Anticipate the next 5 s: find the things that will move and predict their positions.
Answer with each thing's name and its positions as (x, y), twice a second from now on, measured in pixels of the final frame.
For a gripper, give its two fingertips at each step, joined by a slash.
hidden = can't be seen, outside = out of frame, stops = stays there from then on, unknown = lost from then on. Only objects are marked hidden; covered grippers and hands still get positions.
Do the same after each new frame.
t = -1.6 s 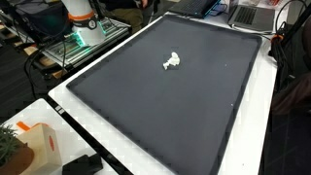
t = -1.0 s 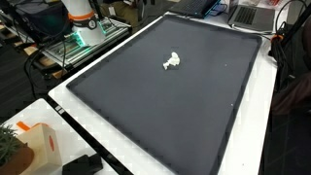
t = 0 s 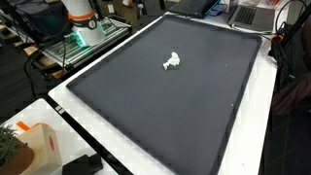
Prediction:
gripper: (146, 15)/(163, 10) (153, 23)/(169, 16) (160, 19)/(177, 10) (163, 29)/(177, 20) (160, 40)/(172, 30) (162, 39)/(174, 29) (164, 45)/(176, 34) (164, 49)/(177, 38) (166, 53)/(178, 42) (162, 58)/(175, 47) (161, 59)/(175, 48)

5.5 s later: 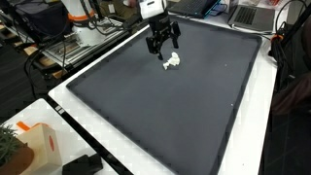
gripper: (162, 59)/(176, 49) (164, 59)/(178, 47) (162, 59)/(177, 45) (163, 58)/(178, 45) (165, 59)/(182, 46) (166, 56)/(183, 43) (162, 50)/(179, 38) (162, 50)/(179, 38) (162, 51)/(180, 38) (171, 52)/(189, 38) (172, 53)/(190, 39)

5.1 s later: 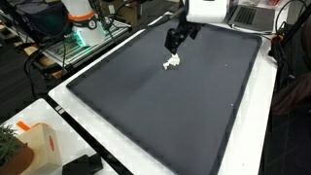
gripper: (172, 54)/(190, 39) (177, 59)/(194, 44) (180, 63)/(197, 48) (181, 67)/(196, 53) (185, 71)/(201, 56) (183, 70)/(199, 56) (177, 66)/(192, 52) (177, 65)/(192, 51) (172, 65)/(188, 54) (168, 71)/(185, 61) (170, 74)/(186, 64)

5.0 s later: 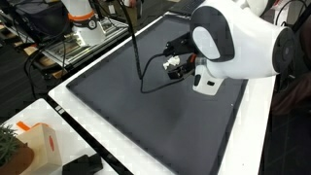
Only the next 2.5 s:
gripper: (170, 74)/(186, 64) (175, 67)/(190, 57) (180, 60)/(192, 51) (182, 61)/(192, 50) (186, 60)/(194, 49) (190, 50)/(200, 39)

